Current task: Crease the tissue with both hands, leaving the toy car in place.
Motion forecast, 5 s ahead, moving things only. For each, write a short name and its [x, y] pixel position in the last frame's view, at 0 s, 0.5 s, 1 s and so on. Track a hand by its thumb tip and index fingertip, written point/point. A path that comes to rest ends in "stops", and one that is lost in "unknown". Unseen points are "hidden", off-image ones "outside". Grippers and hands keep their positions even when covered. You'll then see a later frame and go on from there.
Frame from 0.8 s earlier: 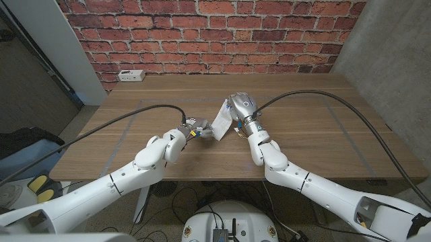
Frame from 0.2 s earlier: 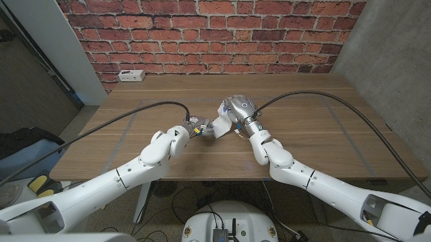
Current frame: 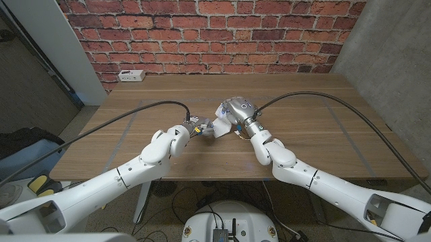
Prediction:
left hand: [214, 130]/[213, 126] [214, 130]/[213, 125] [214, 130]/[212, 125] [212, 123]/[208, 118] [211, 121]/[211, 117] [212, 121]/[213, 118] [213, 124]/[212, 120] [214, 127]/[213, 124] [215, 130]/[213, 126] stops
right hand: [226, 115]/[222, 108] [225, 120]/[218, 104] [227, 122]/[220, 105] [228, 124]/[225, 110] [228, 118]/[227, 109] [229, 116]/[228, 112] [226, 118]/[226, 115] [227, 121]/[222, 116] [227, 124]/[219, 119] stops

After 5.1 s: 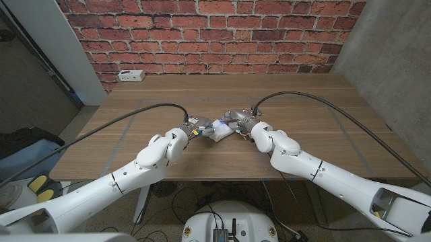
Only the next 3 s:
left hand: [214, 131]/[213, 127] [214, 130]/[213, 127] [215, 130]/[213, 126] [215, 129]/[213, 126] [214, 128]/[212, 125] [213, 125]/[209, 120] [209, 113]/[209, 108]
right hand: [228, 124]/[222, 120] [229, 126]/[223, 123] [230, 127]/[224, 125] [231, 129]/[226, 128] [232, 128]/[226, 127] [227, 120]/[226, 116] [230, 111]/[227, 106]

